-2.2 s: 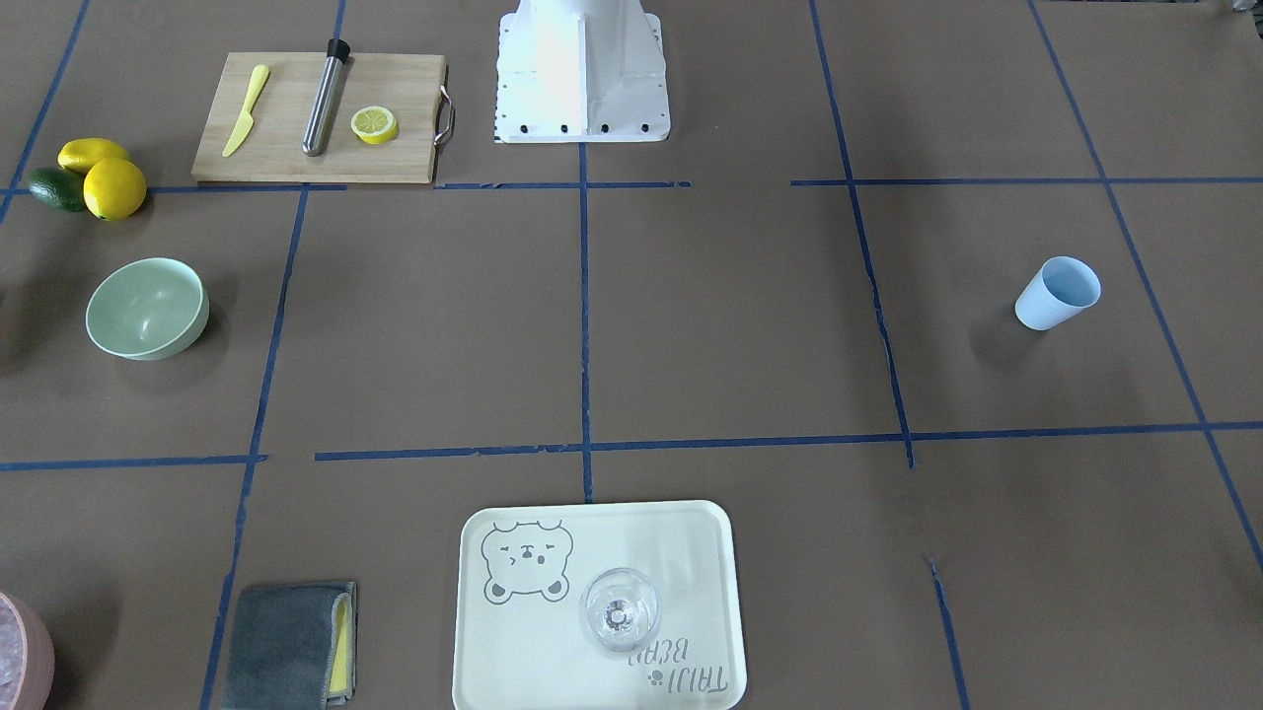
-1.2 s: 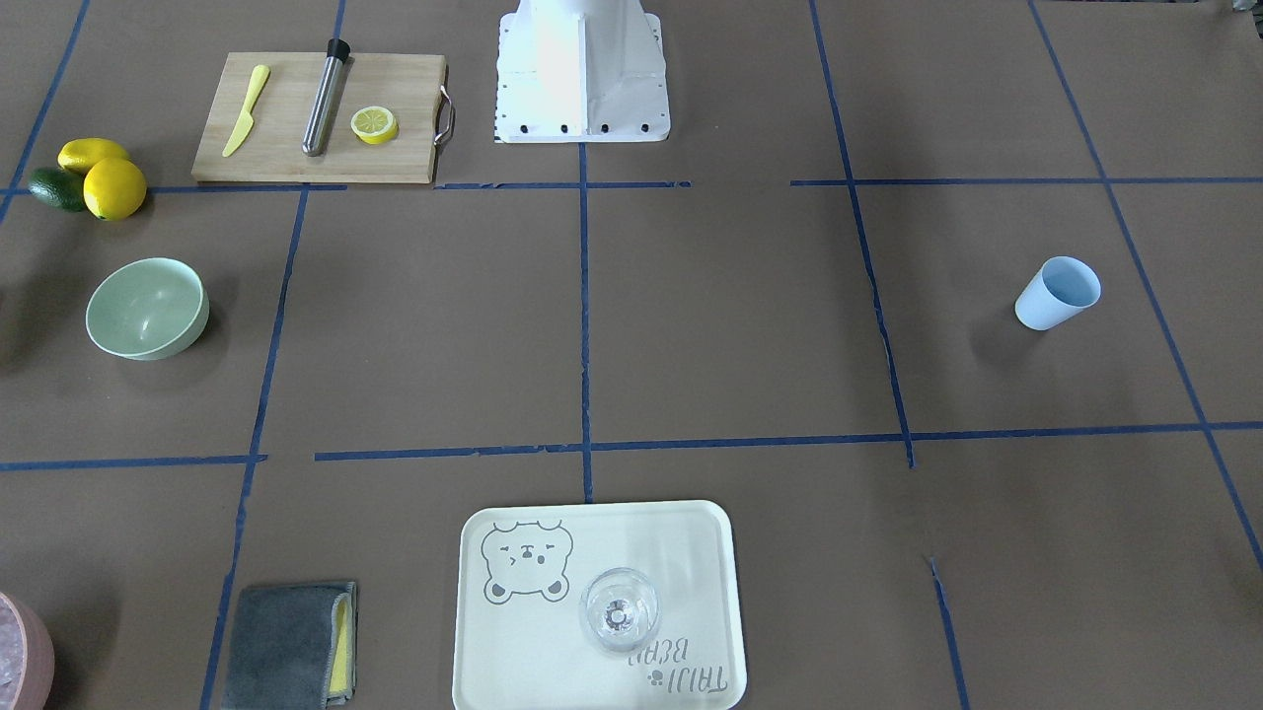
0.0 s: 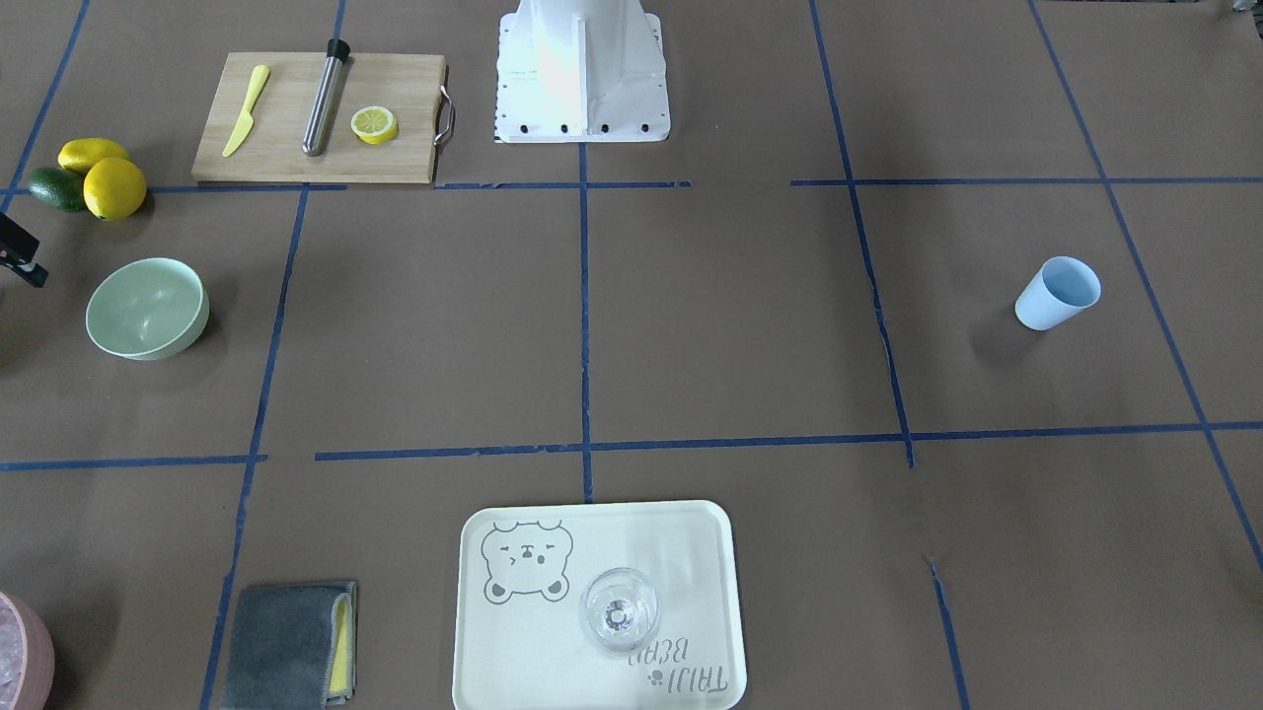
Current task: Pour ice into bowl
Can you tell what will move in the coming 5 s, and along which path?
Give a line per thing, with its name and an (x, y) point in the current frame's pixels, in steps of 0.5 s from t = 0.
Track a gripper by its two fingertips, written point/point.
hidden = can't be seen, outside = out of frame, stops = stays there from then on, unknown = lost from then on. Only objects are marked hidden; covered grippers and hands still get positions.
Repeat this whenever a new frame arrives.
light green bowl: (146, 310) (146, 310) (146, 310) (158, 303) (229, 294) (374, 289) (531, 280) (635, 276) (649, 280) (663, 285) (673, 288)
robot's right gripper: (41, 281)/outside (131, 276)/(67, 279) (149, 305)/(88, 306) (127, 310)/(119, 310) (167, 299)/(163, 299) (374, 284)/(371, 284) (545, 259)/(541, 258) (600, 273)/(597, 272) (627, 273)/(623, 273) (638, 278)/(623, 275) (655, 275)/(598, 264)

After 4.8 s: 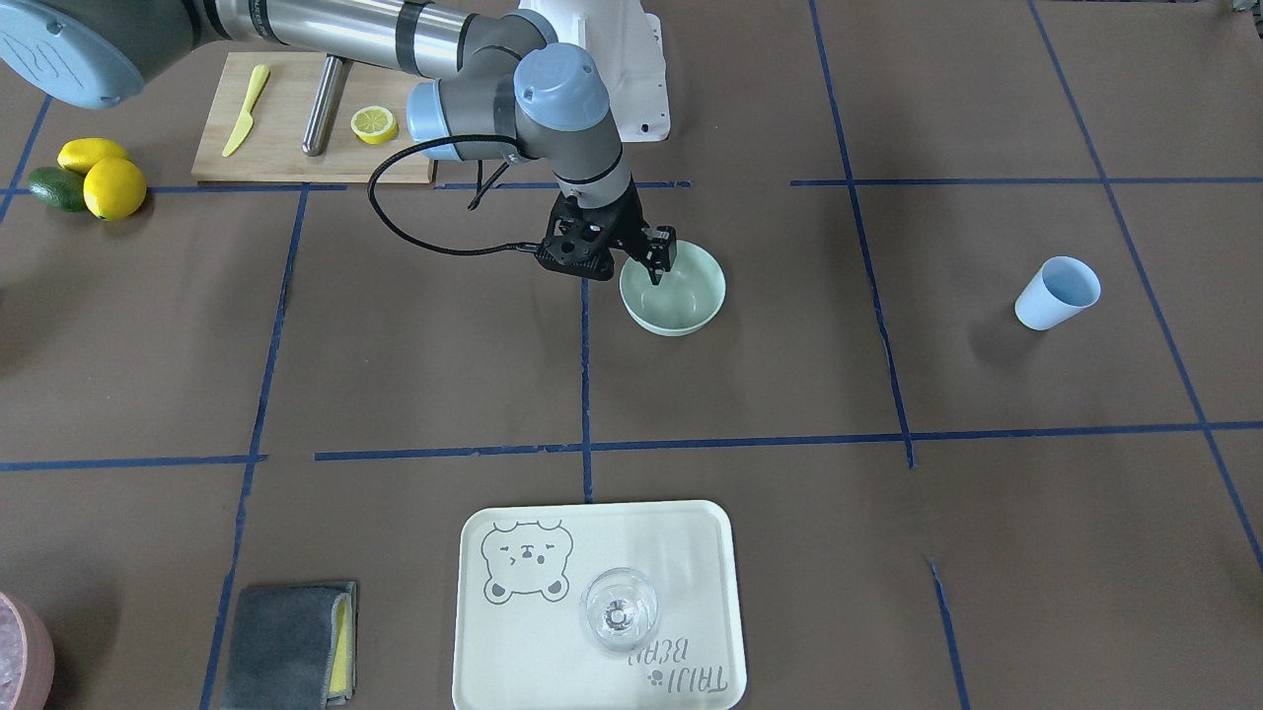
robot's left gripper: outside outside/(1221, 218) (1160, 258)/(1095, 232) (1121, 242)/(1055, 223) (1139, 235)/(1071, 226) (1105, 237)/(1046, 237) (1116, 246)/(1055, 248) (1083, 261)/(1023, 262) (1072, 272)/(1011, 274) (1074, 281)/(1011, 283) (1082, 301)/(1020, 307)
robot's right gripper: (650, 278)/(614, 270) (590, 272)/(529, 259) (512, 266)/(450, 257) (508, 263)/(447, 254) (507, 246)/(445, 240) stops

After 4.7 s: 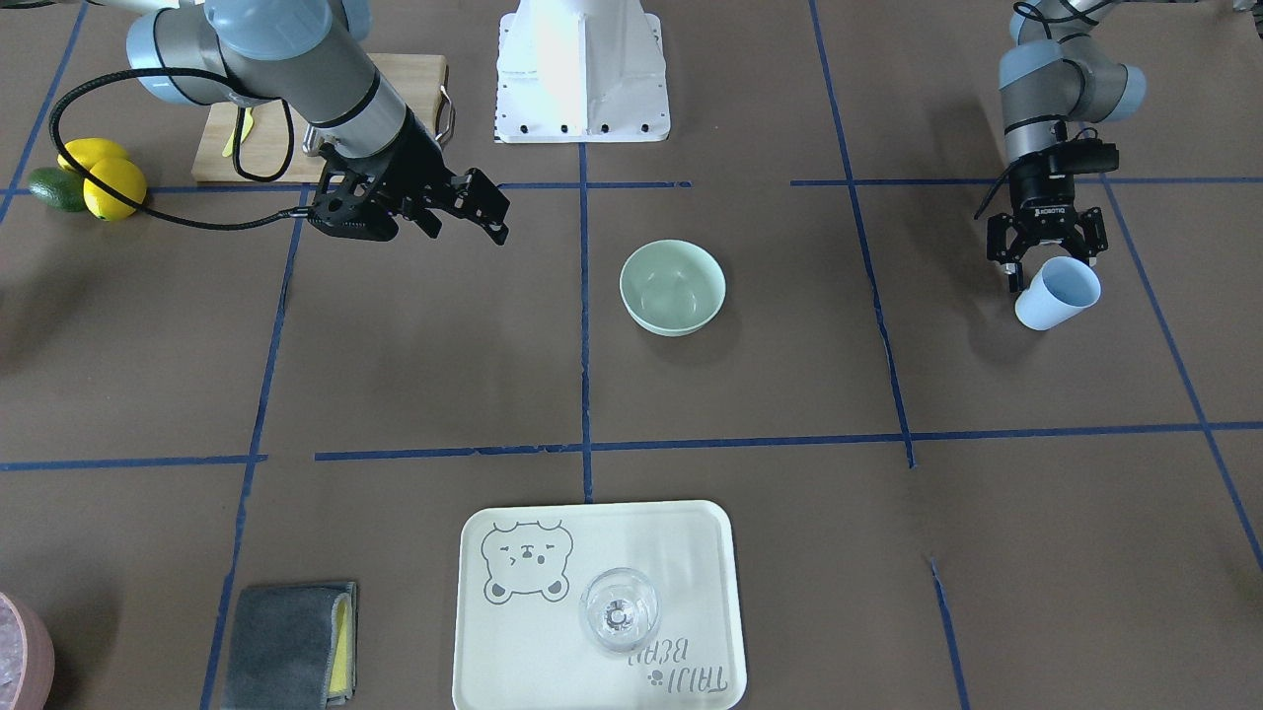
light blue cup: (1058, 292) (1060, 294) (1062, 296) (1038, 296) (937, 286) (860, 277) (800, 269) (745, 262) (735, 255) (724, 249) (722, 244)
clear ice cubes: hidden hidden hidden hidden (892, 286) hidden hidden hidden hidden (673, 298) (671, 298)
robot's left gripper: (1081, 288)/(1019, 292) (1082, 307)/(1020, 313) (1090, 312)/(1029, 319) (1084, 318)/(1036, 324) (989, 315)/(936, 312) (875, 302)/(824, 298) (795, 291)/(762, 291) (748, 284)/(735, 283) (723, 277)/(727, 276) (714, 269)/(731, 265) (714, 266)/(733, 262)
robot's right gripper: (502, 238)/(440, 232) (502, 238)/(440, 233) (503, 237)/(442, 232) (505, 236)/(443, 231) (500, 236)/(438, 231) (468, 246)/(408, 237) (449, 252)/(390, 241) (448, 250)/(389, 240) stops

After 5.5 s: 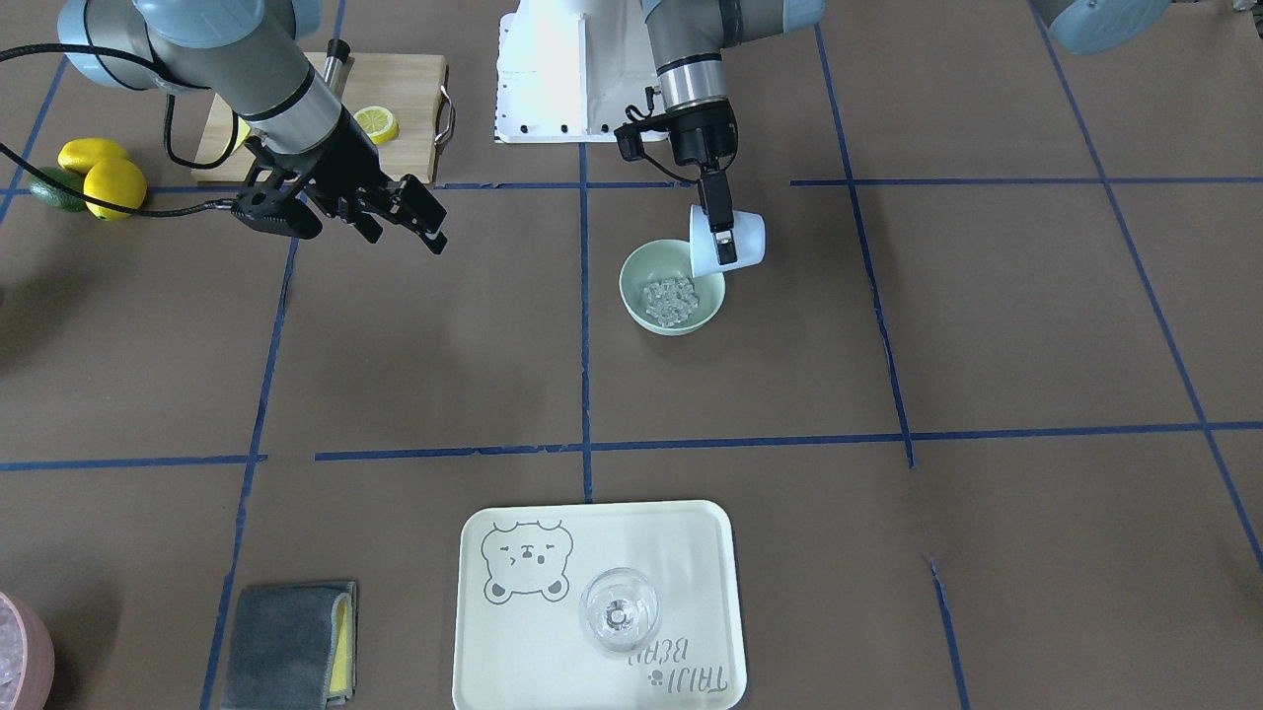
light blue cup: (726, 241) (765, 241) (807, 241) (892, 248) (964, 265) (1034, 282) (1050, 287) stops
robot's left gripper: (729, 263)/(727, 259) (784, 265)/(742, 265) (836, 257)/(785, 268) (920, 268)/(869, 281) (1016, 294)/(969, 305) (1073, 304)/(1029, 314) (1080, 308)/(1037, 318) (1073, 307)/(1030, 317) (1075, 299)/(1016, 312) (1093, 289)/(1033, 298) (1105, 264)/(1042, 269)

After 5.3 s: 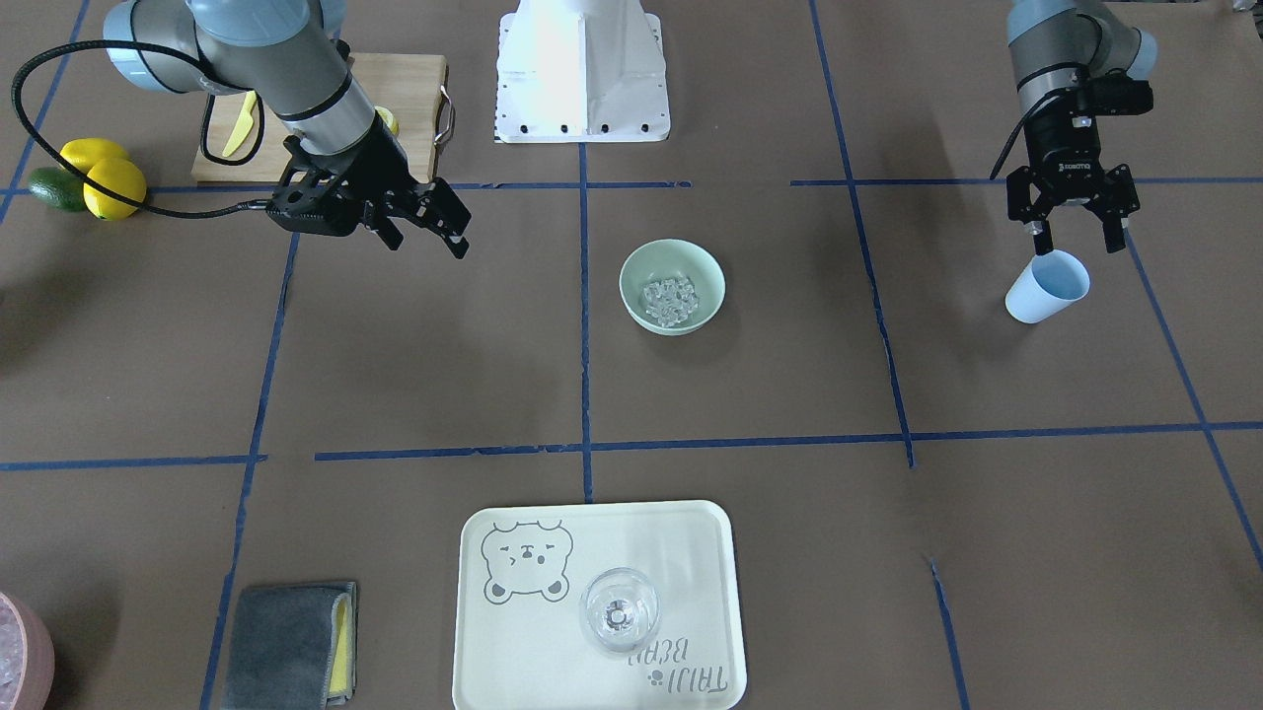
light green bowl: (673, 288) (673, 288) (673, 288) (673, 288) (673, 288) (673, 288) (673, 288) (632, 278) (587, 268) (542, 258) (360, 271)
clear ice cubes: (669, 300) (669, 300) (669, 300) (669, 300) (669, 300) (669, 300) (669, 300) (631, 290) (591, 279) (550, 268) (377, 281)
robot's left gripper: (1116, 252)/(1048, 254) (1161, 250)/(1083, 248) outside/(1166, 269) outside outside outside stops
robot's right gripper: (462, 253)/(402, 245) (478, 240)/(418, 235) (509, 224)/(448, 222) (534, 221)/(473, 221) (579, 236)/(517, 235) (641, 262)/(577, 261) (662, 277)/(599, 277) (646, 284)/(602, 283) (626, 278)/(621, 278) (515, 260)/(511, 260) (309, 275)/(305, 275)

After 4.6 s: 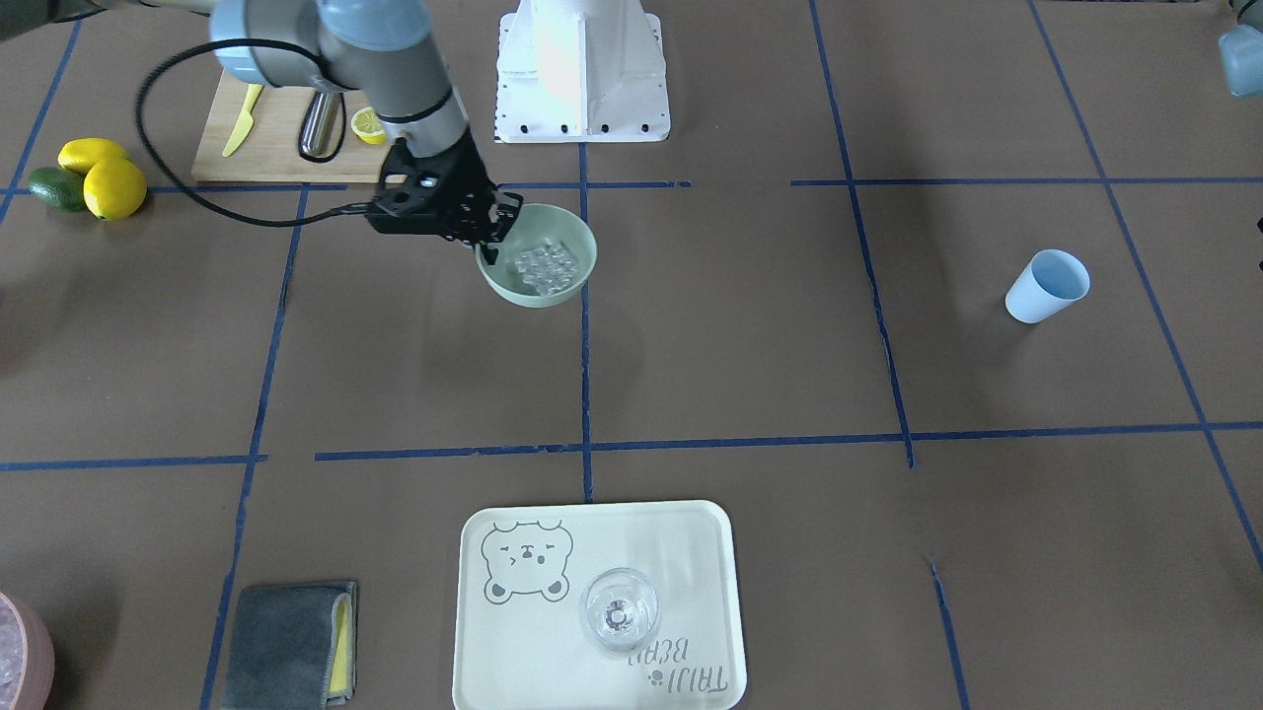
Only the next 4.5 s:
light green bowl: (537, 256) (335, 273) (244, 283) (220, 288) (199, 292) stops
clear ice cubes: (545, 266) (353, 283) (266, 292) (242, 295) (221, 298) stops
robot's left gripper: outside outside outside outside outside outside outside outside/(1261, 231) outside/(1256, 211) outside
robot's right gripper: (491, 259)/(487, 259) (286, 278)/(282, 278) (189, 285)/(185, 285) (171, 290)/(168, 290) (171, 292)/(144, 290) (70, 292)/(6, 294) outside outside outside outside

